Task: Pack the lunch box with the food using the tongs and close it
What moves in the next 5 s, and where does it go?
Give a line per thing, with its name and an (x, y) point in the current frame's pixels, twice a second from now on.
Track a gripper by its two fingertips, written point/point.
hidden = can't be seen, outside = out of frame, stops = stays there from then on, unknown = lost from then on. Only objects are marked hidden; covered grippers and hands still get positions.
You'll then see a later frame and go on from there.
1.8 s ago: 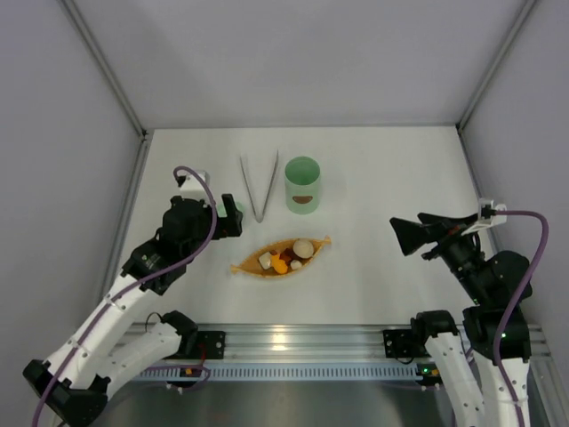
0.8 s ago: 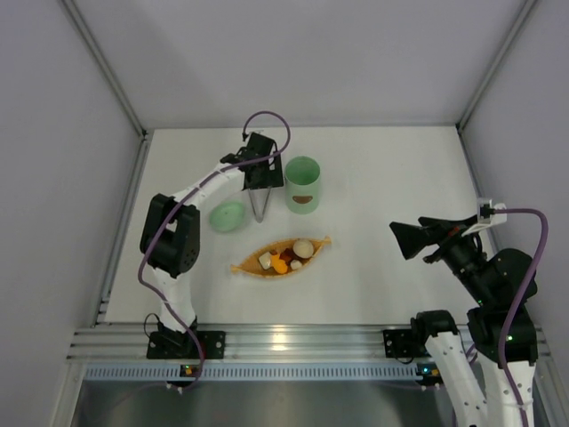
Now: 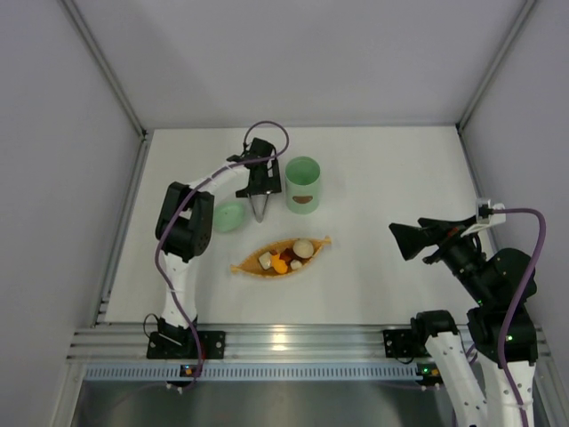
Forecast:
metal tongs: (260, 187) (260, 187) (259, 182) (258, 173) (255, 174) (251, 204) (259, 239) (271, 261) (275, 263) (277, 264) (279, 265)
robot's left gripper: (247, 196)/(273, 193) (251, 197)/(270, 194) (252, 198)/(266, 196) (251, 177)/(266, 174) (248, 177)/(264, 174) (240, 214)/(257, 213) (243, 246)/(260, 248) (260, 269)/(278, 276) (260, 266)/(278, 273) (264, 267)/(282, 274) (268, 269)/(283, 276)

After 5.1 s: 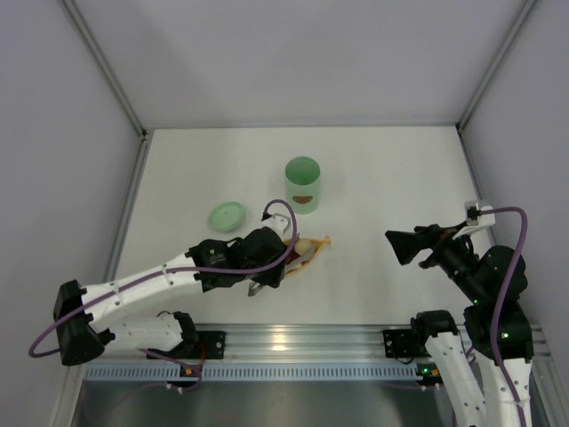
metal tongs: (279, 265) (282, 246) (287, 210) (290, 183) (285, 190) (277, 199) (265, 239) (263, 257) (265, 262) stops
round beige bun: (304, 248) (307, 222) (306, 185) (304, 159) (303, 169) (300, 183) stops
robot's left gripper: (269, 269)/(283, 275) (273, 260)/(282, 264) (284, 199)/(296, 202) (279, 189)/(291, 190) (280, 191)/(297, 194) (267, 201)/(285, 204) (251, 245)/(268, 249) (248, 264)/(265, 268) (252, 270)/(268, 274) (255, 270)/(271, 274) (259, 270)/(269, 273)

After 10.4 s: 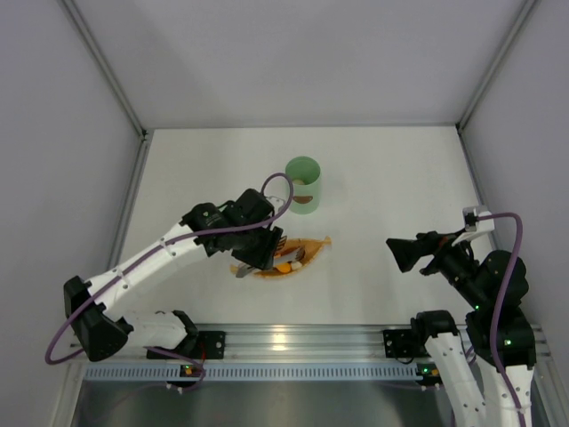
metal tongs: (268, 258) (269, 259) (270, 260) (266, 253) (262, 251) (258, 264) (257, 269) (257, 269) (257, 270) (258, 268) (258, 265)
robot's left gripper: (256, 261)/(271, 267) (257, 264)/(269, 270) (263, 262)/(272, 268) (255, 254)/(269, 262) (249, 253)/(264, 260) (246, 266)/(261, 274) (247, 271)/(261, 278) (248, 272)/(263, 279) (251, 273)/(258, 277) (252, 270)/(259, 274) (252, 268)/(259, 271)

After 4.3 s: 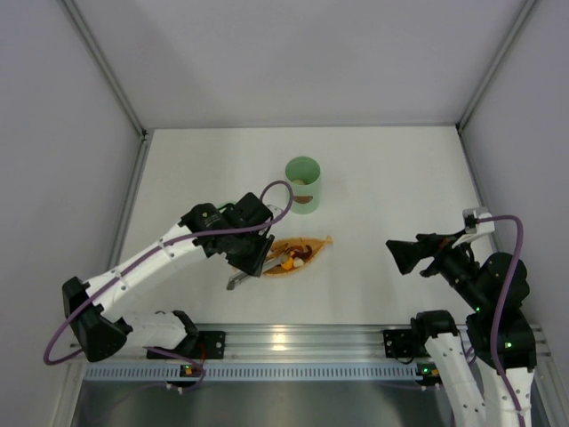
metal tongs: (258, 269) (258, 266) (259, 262) (260, 254) (264, 236) (271, 213) (276, 189) (274, 179) (278, 179) (279, 179) (276, 195)
orange food piece: (286, 261) (287, 259) (287, 258) (291, 248) (296, 226) (303, 199) (305, 172) (298, 162) (302, 165) hidden hidden
robot's left gripper: (251, 271)/(259, 274) (252, 268)/(259, 271) (252, 266)/(259, 269) (253, 257)/(260, 260) (257, 241)/(264, 244) (265, 218)/(273, 221) (269, 194)/(277, 196) (268, 182)/(276, 184) (273, 184)/(281, 186) (270, 182)/(285, 187) (264, 198)/(278, 203)

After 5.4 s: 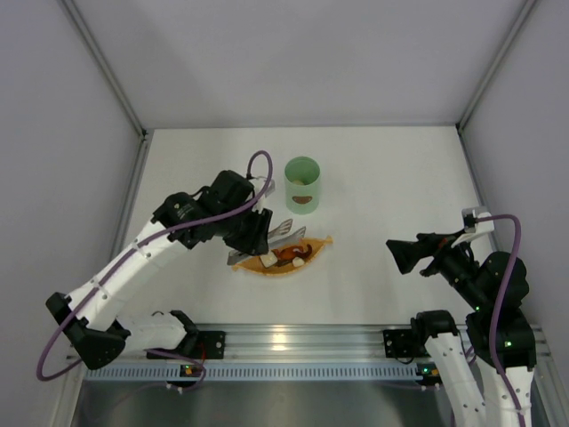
metal tongs: (265, 244) (266, 260) (269, 256) (269, 258) (270, 256) (271, 233) (271, 210) (275, 190) (280, 187) (276, 192) (261, 230)
dark red curled food piece: (304, 253) (304, 253) (304, 253) (304, 253) (304, 249) (306, 218) (308, 186) (309, 162) hidden hidden hidden
robot's left gripper: (254, 245)/(267, 251) (255, 263)/(268, 268) (259, 258)/(271, 263) (259, 260)/(272, 265) (263, 262)/(273, 267) (265, 262)/(272, 265) (265, 231)/(273, 234) (270, 192)/(279, 194) (271, 192)/(285, 195) (268, 191)/(285, 195) (245, 245)/(260, 251)

